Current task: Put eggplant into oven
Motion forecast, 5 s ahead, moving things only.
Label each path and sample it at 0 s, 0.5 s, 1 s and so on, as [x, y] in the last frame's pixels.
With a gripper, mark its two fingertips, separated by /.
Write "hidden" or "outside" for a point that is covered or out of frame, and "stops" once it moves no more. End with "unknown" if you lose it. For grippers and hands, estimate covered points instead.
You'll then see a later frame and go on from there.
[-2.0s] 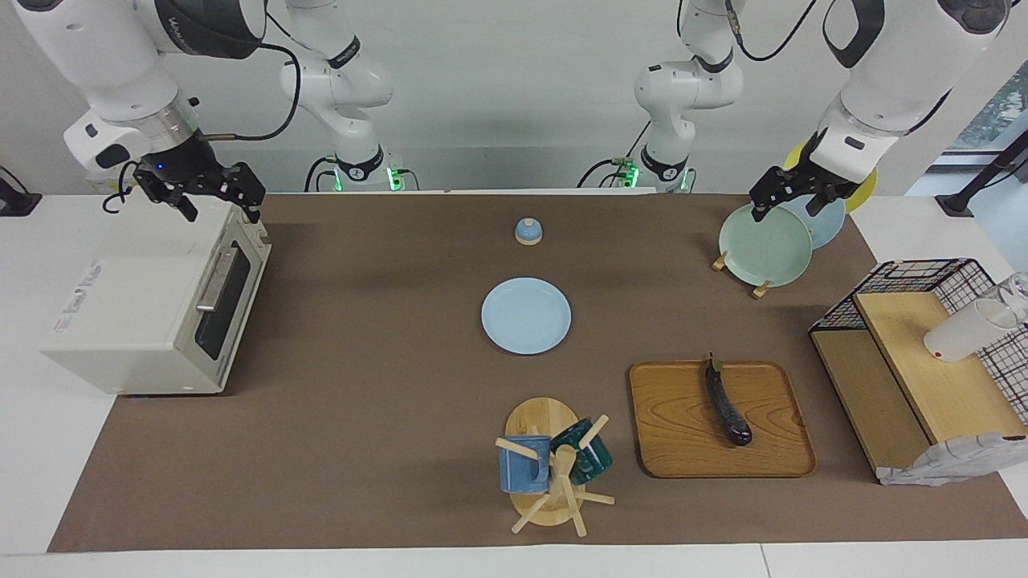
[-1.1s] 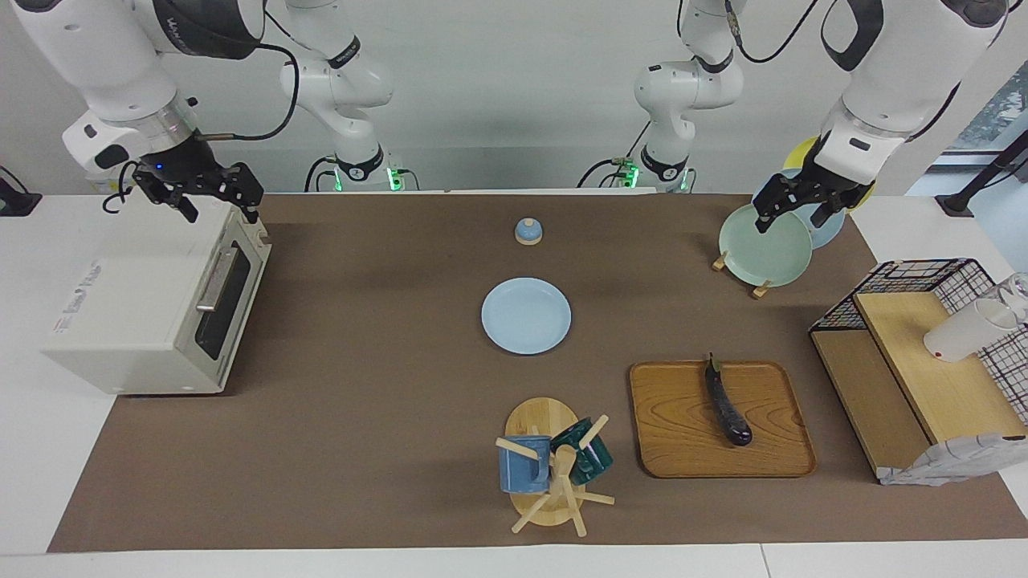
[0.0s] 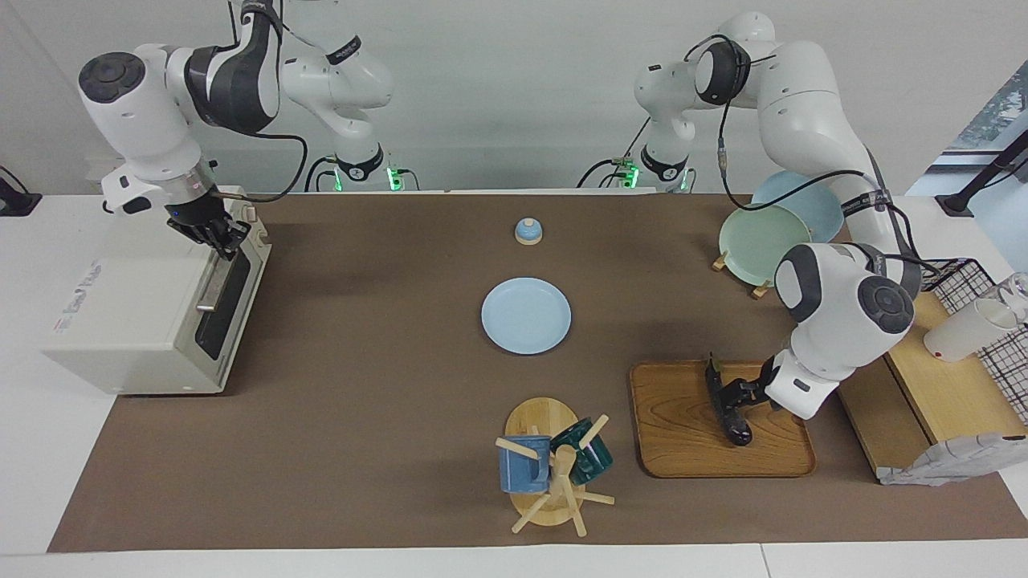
dark purple eggplant: [726, 406] [726, 406] [728, 407] [726, 396] [710, 355] [610, 315] [541, 304] [537, 316] [537, 318] [527, 318] [519, 318]
oven door with glass window: [226, 299] [226, 299] [229, 299] [240, 302] [260, 311] [272, 319] stops
robot's left gripper: [730, 410]/[775, 406] [710, 415]/[755, 413] [711, 412]/[750, 410] [723, 411]/[738, 411] [701, 361]/[717, 359] [579, 308]/[595, 306] [532, 306]/[546, 305] [527, 318]/[541, 316] [527, 323]/[550, 319] [580, 318]/[624, 310] [686, 311]/[733, 306]
robot's right gripper: [228, 257]/[229, 258] [225, 264]/[225, 264] [226, 266]/[227, 266] [262, 279]/[262, 279] [301, 309]/[302, 309] [317, 322]/[318, 322] [327, 335]/[327, 335] [339, 332]/[342, 333] [359, 326]/[377, 328] [394, 314]/[419, 314] [534, 302]/[559, 304]

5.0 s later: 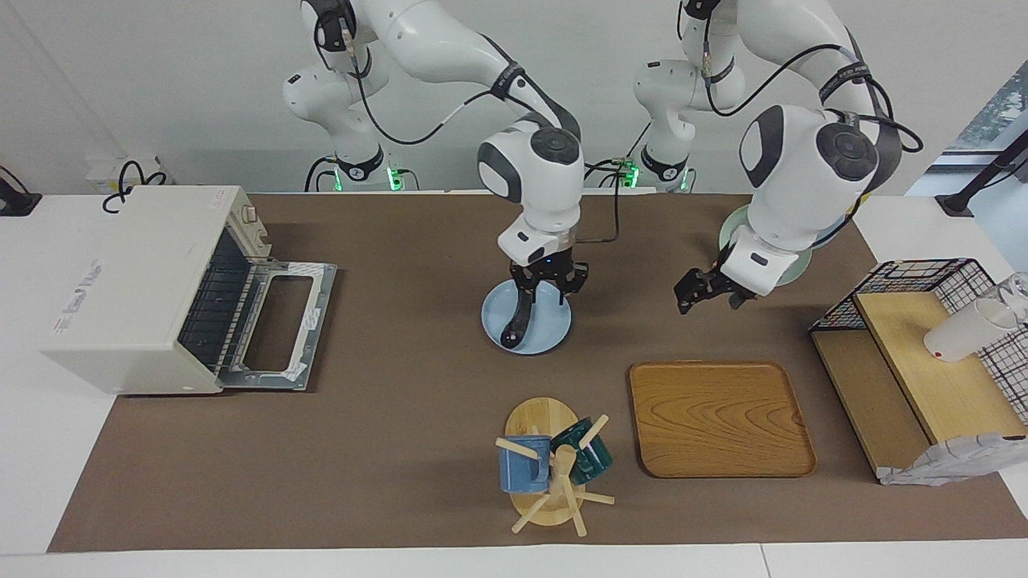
dark purple eggplant: [519, 318] [519, 318] [519, 318] [502, 304] [439, 303] [309, 314] [238, 313] [214, 304] stops
light blue plate: [525, 315] [525, 315] [525, 315] [510, 304] [447, 301] [319, 309] [249, 310] [223, 304] stops
robot's left gripper: [686, 311]/[733, 306] [736, 278]/[787, 276] [736, 227]/[787, 225] [743, 202]/[795, 200] [749, 201]/[801, 201] [751, 205]/[803, 205] [757, 213]/[810, 213] stops
robot's right gripper: [534, 302]/[559, 304] [550, 315]/[575, 316] [551, 310]/[574, 310] [550, 306]/[553, 306] [497, 304]/[498, 304] [367, 312]/[369, 312] [299, 305]/[300, 305] [269, 299]/[270, 299] [267, 301]/[270, 301] [263, 301]/[271, 301] [289, 302]/[291, 302]

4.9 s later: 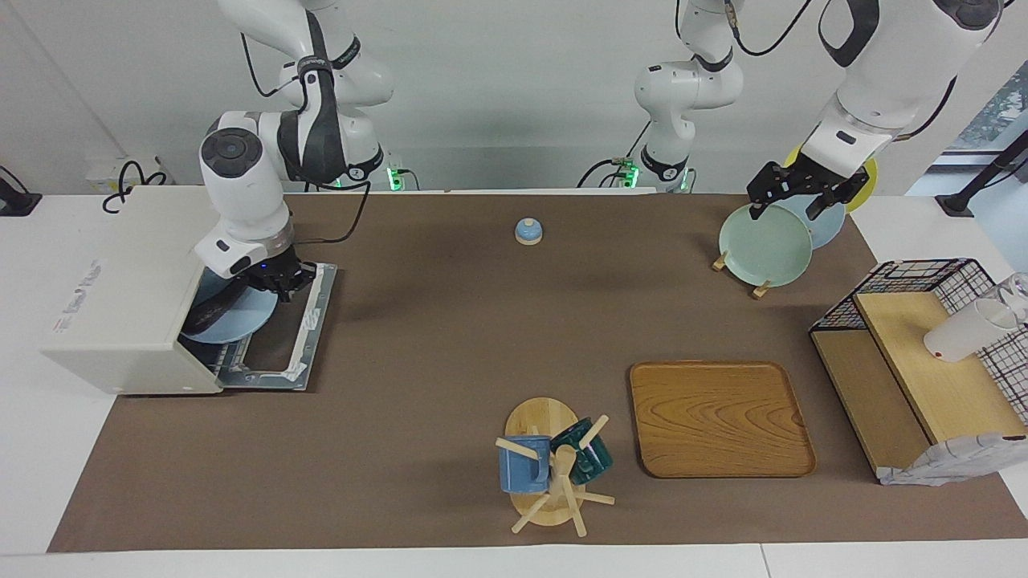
light blue plate: [226, 303] [225, 303] [223, 302] [223, 302] [210, 300] [194, 299] stops
oven door with glass window: [278, 324] [278, 324] [278, 324] [277, 323] [256, 310] [234, 300] stops
robot's right gripper: [283, 299]/[288, 299] [324, 328]/[324, 328] [327, 335]/[327, 335] [324, 335]/[325, 335] [293, 311]/[294, 311] [224, 286]/[224, 286] [226, 253]/[228, 253] [214, 244]/[257, 242] [205, 228]/[265, 225] stops

